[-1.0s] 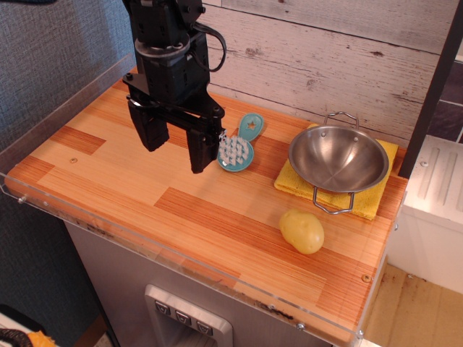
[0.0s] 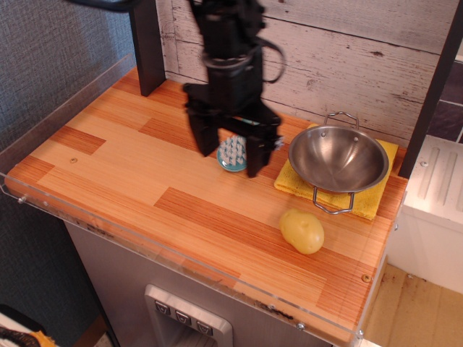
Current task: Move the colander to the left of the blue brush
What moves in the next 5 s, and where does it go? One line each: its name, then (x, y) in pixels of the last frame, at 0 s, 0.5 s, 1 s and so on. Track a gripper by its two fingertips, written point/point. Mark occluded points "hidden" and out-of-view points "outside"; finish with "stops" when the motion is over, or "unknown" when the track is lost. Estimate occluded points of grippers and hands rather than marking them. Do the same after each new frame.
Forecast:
steel colander: (338, 160) (338, 160) (338, 160) (338, 160) (345, 165) (340, 161) (285, 129) (186, 110) (152, 94) (150, 111) (151, 117)
yellow potato: (302, 231) (302, 231) (302, 231) (302, 231) (294, 240) (282, 251) (279, 254) (291, 242) (287, 246) (278, 258) (279, 256)
black robot gripper: (205, 155)/(252, 176) (235, 143)/(281, 161) (259, 141)/(303, 158) (275, 155)/(312, 170) (292, 159)/(310, 167) (291, 152)/(300, 155) (238, 123)/(245, 127) (142, 107)/(149, 110) (110, 91)/(119, 95) (109, 108)/(117, 112) (104, 99)/(130, 105)

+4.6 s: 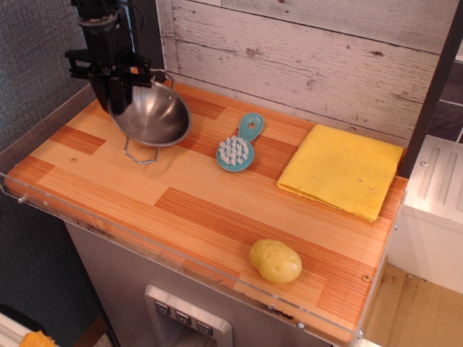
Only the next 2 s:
yellow potato: (276, 261) (280, 255) (283, 251) (283, 251) (279, 256)
black robot gripper: (109, 111)/(117, 115) (103, 96)/(133, 103) (113, 89)/(157, 100) (148, 96)/(193, 110) (153, 98)/(198, 114)

